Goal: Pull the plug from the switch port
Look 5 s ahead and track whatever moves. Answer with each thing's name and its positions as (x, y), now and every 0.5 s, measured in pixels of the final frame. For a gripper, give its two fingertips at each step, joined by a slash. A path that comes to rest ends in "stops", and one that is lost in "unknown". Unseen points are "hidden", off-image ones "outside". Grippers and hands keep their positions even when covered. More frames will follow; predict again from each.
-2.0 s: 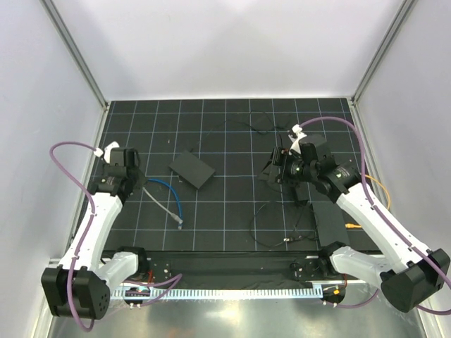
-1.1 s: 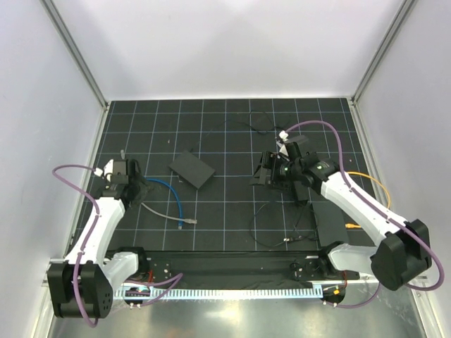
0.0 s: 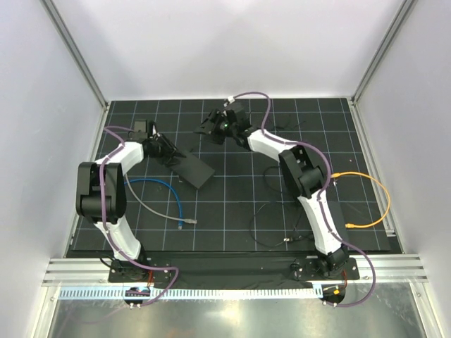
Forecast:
small black network switch: (192, 169) (192, 169) (192, 169) (192, 169) (192, 168) (193, 168) (194, 166) (196, 163) (197, 163) stops
robot's right gripper: (194, 132)/(203, 138) (191, 143)/(199, 147) (192, 144)/(198, 148) (192, 148)/(196, 151) (190, 150)/(191, 151) (190, 148)/(191, 149) (195, 145)/(196, 146) (194, 144)/(195, 145) (196, 143)/(197, 145) (197, 141)/(199, 142) (199, 141)/(201, 142)

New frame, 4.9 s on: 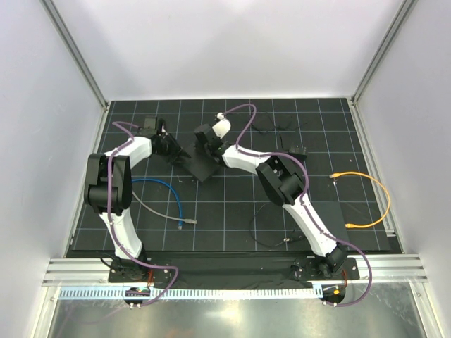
small black network switch: (199, 162) (200, 161) (201, 162) (197, 167) (195, 171) stops
black wall adapter with thin cable and plug: (255, 131) (255, 131) (255, 131) (255, 131) (255, 131) (255, 131) (256, 131) (258, 131) (263, 130) (277, 131) (281, 134)
robot's left gripper: (186, 162)/(189, 158) (186, 162)/(190, 158) (182, 165)/(187, 162) (179, 169)/(183, 166) (183, 165)/(188, 162) (184, 164)/(188, 161) (184, 163)/(189, 161) (185, 164)/(189, 161) (182, 166)/(187, 164) (182, 164)/(187, 161) (185, 164)/(190, 161)
robot's right gripper: (199, 141)/(201, 142) (200, 139)/(201, 140) (200, 143)/(201, 144) (194, 148)/(195, 149) (190, 150)/(194, 153) (189, 152)/(190, 153) (189, 150)/(190, 151) (196, 141)/(197, 142) (207, 134)/(208, 135) (251, 118)/(252, 119) (259, 119)/(268, 121)

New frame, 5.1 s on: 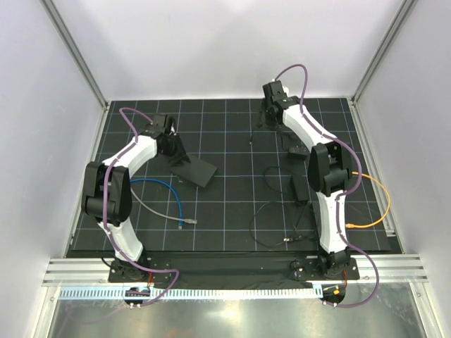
small black network switch: (193, 170) (193, 170) (193, 170) (193, 170) (192, 170) (189, 168) (190, 168) (190, 168) (190, 168) (190, 167) (189, 161)
robot's left gripper: (185, 164)/(190, 162) (183, 163)/(188, 160) (178, 170)/(181, 167) (175, 169)/(177, 166) (173, 168)/(176, 165) (176, 163)/(179, 160) (188, 162)/(190, 160) (168, 166)/(168, 166) (169, 175)/(169, 175) (171, 174)/(171, 174) (184, 153)/(184, 153)
robot's right gripper: (260, 126)/(270, 128) (256, 148)/(269, 150) (225, 183)/(232, 183) (215, 185)/(216, 185) (207, 185)/(209, 186) (212, 182)/(216, 183) (248, 176)/(262, 176) (223, 154)/(226, 153) (213, 157)/(215, 157) (210, 166)/(211, 166) (199, 175)/(200, 175)

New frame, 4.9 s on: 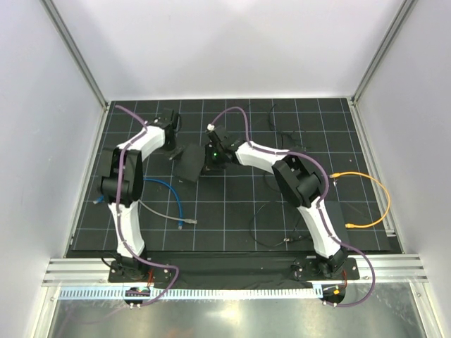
large black network switch: (330, 223) (330, 223) (330, 223) (330, 223) (330, 223) (330, 223) (330, 223) (329, 220) (327, 217) (325, 213) (323, 210)
yellow ethernet cable: (369, 199) (369, 199) (369, 199) (369, 199) (369, 199) (369, 199) (369, 199) (368, 197) (365, 194) (363, 190) (362, 188)
robot's left gripper: (180, 158)/(180, 158) (178, 132)/(178, 132) (219, 168)/(223, 166) (264, 198)/(270, 198) (287, 204)/(292, 205) (278, 208)/(283, 209) (270, 204)/(275, 205) (268, 201)/(273, 201) (266, 201)/(271, 201) stops
robot's right gripper: (203, 173)/(204, 173) (206, 171)/(208, 171) (267, 175)/(279, 178) (306, 189)/(330, 204) (331, 204)/(349, 224) (333, 215)/(345, 240) (330, 216)/(341, 240) (323, 212)/(333, 234) (317, 203)/(328, 225) (312, 201)/(325, 221) (314, 188)/(329, 207)

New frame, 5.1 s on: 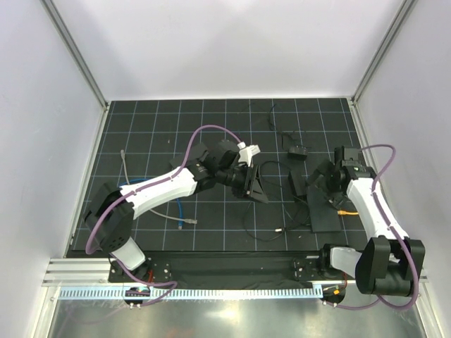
black power brick with cord: (293, 189) (292, 188) (276, 182) (273, 179) stops
robot's left gripper: (262, 200)/(268, 200) (260, 199)/(266, 199) (259, 197)/(264, 197) (257, 196)/(262, 196) (275, 199)/(281, 201) (292, 217)/(297, 223) (311, 219)/(314, 226) (306, 221)/(308, 227) (303, 223)/(305, 229) (304, 225)/(305, 227) (304, 225)/(304, 225)
robot's right gripper: (306, 187)/(324, 204) (285, 197)/(306, 205) (273, 194)/(276, 195) (265, 189)/(280, 194) (297, 191)/(313, 200) (323, 191)/(337, 203) (318, 191)/(329, 202) (318, 190)/(329, 201) (317, 189)/(326, 199) (313, 190)/(321, 199) (312, 200)/(315, 203)

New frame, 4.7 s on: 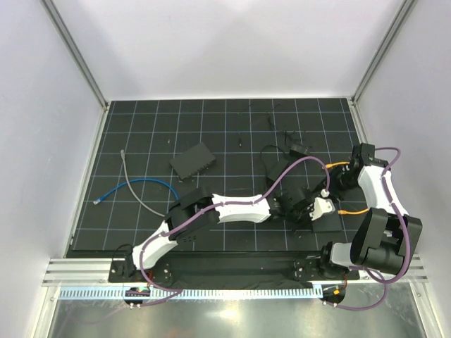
large black network switch: (323, 210) (323, 210) (323, 209) (324, 214) (324, 220) (322, 222) (314, 210) (314, 209) stops
yellow ethernet cable: (362, 187) (362, 187) (362, 187) (367, 200) (373, 218) (374, 225) (364, 211) (364, 209) (356, 194) (351, 184) (351, 184)
robot's left gripper: (305, 226)/(305, 226) (304, 225)/(304, 225) (304, 224)/(304, 224) (301, 222)/(301, 222) (296, 221)/(296, 221) (294, 221)/(294, 221) (288, 211)/(288, 211) (288, 212)/(288, 212) (293, 219)/(293, 219) (296, 223)/(296, 223) (296, 223)/(296, 223)
robot's right gripper: (313, 192)/(319, 199) (310, 203)/(312, 205) (307, 214)/(307, 214) (305, 216)/(305, 216) (311, 213)/(311, 213) (305, 201)/(316, 209) (316, 201)/(328, 211) (317, 195)/(335, 210) (308, 183)/(325, 196) (312, 187)/(325, 197) (299, 213)/(299, 213)

